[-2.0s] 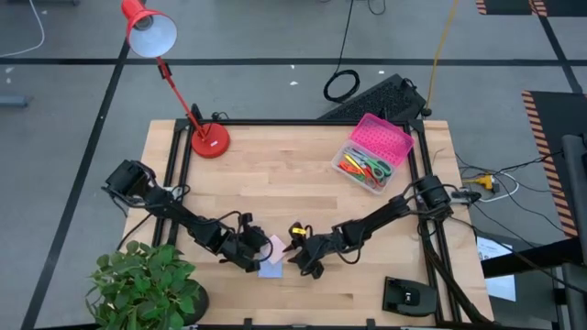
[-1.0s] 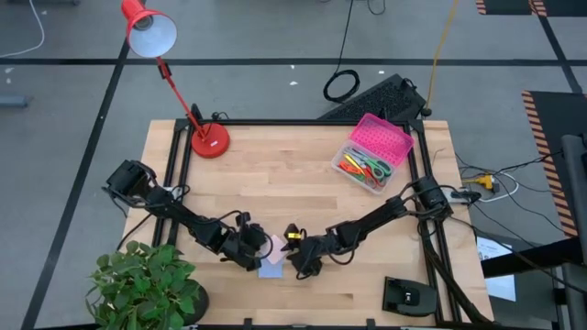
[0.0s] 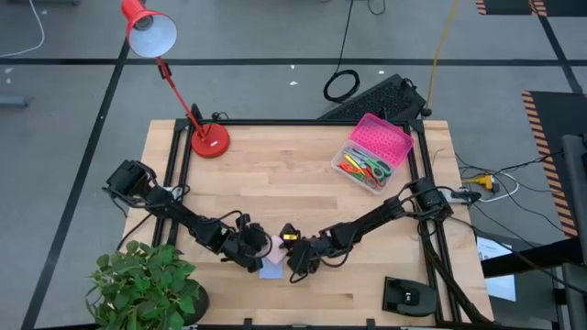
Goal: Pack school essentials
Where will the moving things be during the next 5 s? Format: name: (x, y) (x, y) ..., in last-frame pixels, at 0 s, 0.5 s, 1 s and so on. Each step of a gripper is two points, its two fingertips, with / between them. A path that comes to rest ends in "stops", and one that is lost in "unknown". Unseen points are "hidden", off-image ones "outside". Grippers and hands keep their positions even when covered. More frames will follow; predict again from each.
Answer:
pink sticky note pad: (273, 249) (274, 247) (275, 245) (281, 243) (286, 232) (289, 226) stops
robot's left gripper: (267, 241)/(267, 243) (266, 241)/(266, 243) (266, 240)/(266, 242) (268, 238)/(269, 242) (277, 228)/(281, 247) (286, 228)/(287, 230) stops
robot's right gripper: (287, 249)/(282, 243) (286, 248)/(283, 245) (285, 247)/(284, 246) (288, 244)/(287, 243) (294, 230)/(294, 228) (297, 231)/(295, 227) (299, 235)/(295, 218) (298, 229)/(296, 219) (297, 225)/(297, 225) (300, 227)/(298, 222) (302, 228)/(300, 220)

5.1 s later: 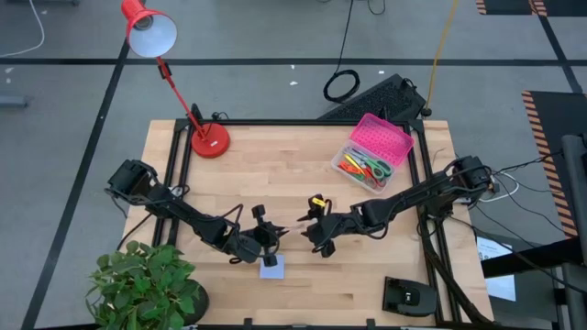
pink sticky note pad: (293, 227) (294, 227) (298, 221) (316, 192) (335, 170) (353, 171) (354, 164) (353, 157) stops
robot's right gripper: (301, 232)/(299, 220) (297, 230)/(296, 224) (298, 227)/(298, 226) (314, 209)/(314, 209) (338, 169)/(338, 169) (369, 166)/(370, 165) (359, 157)/(359, 157) (359, 154)/(359, 153) (358, 155)/(359, 154) (359, 156)/(360, 155) (354, 163)/(356, 159)

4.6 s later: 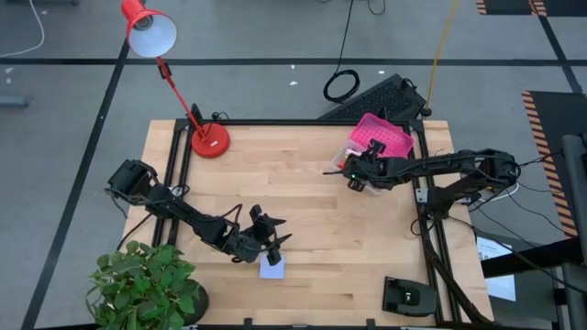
blue sticky note pad: (271, 266) (271, 266) (271, 266) (271, 266) (271, 266) (271, 266) (271, 266) (272, 265) (275, 260) (278, 255) (279, 253)
robot's left gripper: (286, 222)/(292, 234) (286, 223)/(292, 236) (287, 233)/(290, 247) (281, 262)/(281, 273) (278, 272)/(278, 274) (275, 277)/(275, 280) (275, 270)/(274, 282) (275, 269)/(275, 276) (277, 266)/(277, 266) (279, 266)/(279, 266) (281, 262)/(281, 262)
robot's right gripper: (358, 158)/(359, 156) (352, 164)/(355, 159) (346, 170)/(350, 161) (339, 197)/(340, 187) (327, 225)/(326, 214) (322, 242)/(320, 231) (323, 243)/(321, 231) (323, 242)/(321, 231) (323, 242)/(321, 231) (322, 243)/(321, 232) (302, 261)/(299, 248)

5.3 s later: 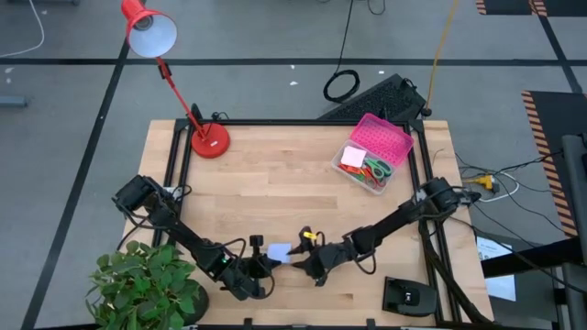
blue sticky note pad: (279, 253) (279, 253) (291, 240) (318, 212) (346, 184) (365, 168) (370, 164) stops
robot's right gripper: (291, 264)/(288, 253) (287, 259)/(287, 257) (295, 245)/(295, 245) (322, 218)/(322, 218) (354, 185)/(354, 185) (372, 173)/(372, 173) (374, 170)/(374, 169) (376, 166)/(376, 166) (378, 169)/(377, 167) (377, 173)/(377, 168) (375, 174)/(374, 168)

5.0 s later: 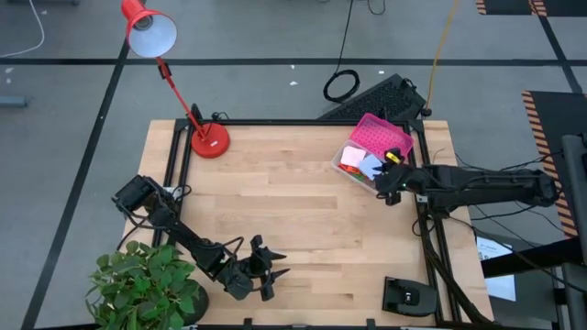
robot's left gripper: (286, 257)/(289, 270) (293, 252)/(295, 265) (295, 219)/(298, 232) (308, 205)/(309, 213) (295, 217)/(295, 217) (274, 214)/(274, 215) (259, 211)/(259, 212) (252, 208)/(252, 209) stops
robot's right gripper: (375, 174)/(374, 168) (358, 179)/(359, 175) (355, 205)/(355, 205) (358, 225)/(358, 225) (363, 226)/(363, 226) (365, 225)/(365, 225) (367, 225)/(367, 225) (365, 210)/(365, 210) (368, 191)/(368, 191) (368, 187)/(368, 187) (367, 194)/(367, 194)

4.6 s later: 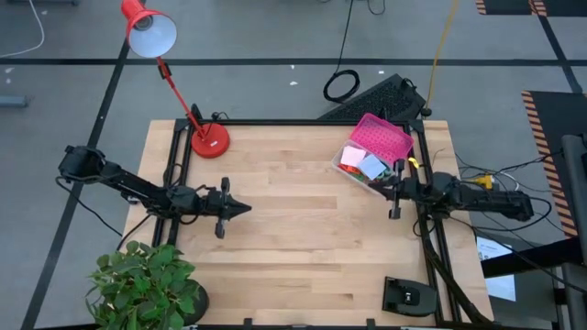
robot's left gripper: (252, 209)/(252, 210) (252, 210)/(252, 210) (252, 210)/(252, 210) (248, 208)/(248, 209) (240, 205)/(240, 205) (239, 195)/(239, 196) (235, 194)/(235, 194) (231, 193)/(231, 194) stops
robot's right gripper: (367, 187)/(367, 187) (367, 195)/(367, 195) (367, 201)/(367, 201) stops

